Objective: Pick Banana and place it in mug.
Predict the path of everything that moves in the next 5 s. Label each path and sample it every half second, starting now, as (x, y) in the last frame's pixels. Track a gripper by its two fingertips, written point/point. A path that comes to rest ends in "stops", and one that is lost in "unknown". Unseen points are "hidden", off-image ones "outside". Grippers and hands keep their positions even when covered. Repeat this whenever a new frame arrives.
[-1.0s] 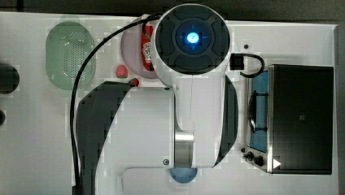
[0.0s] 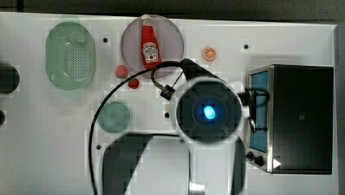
yellow peeled banana: (176, 110) hidden hidden hidden (176, 110) hidden hidden hidden (104, 123) (107, 122) hidden
gripper: (204, 114)/(175, 97) (194, 111)/(168, 111) (190, 105)/(169, 111) (192, 111)/(171, 117) (185, 112)/(176, 114) (190, 117)/(182, 120) (205, 107)/(194, 109) (152, 110)/(140, 111) (101, 122)/(90, 121) (101, 120)/(89, 117) (123, 132)/(102, 124)

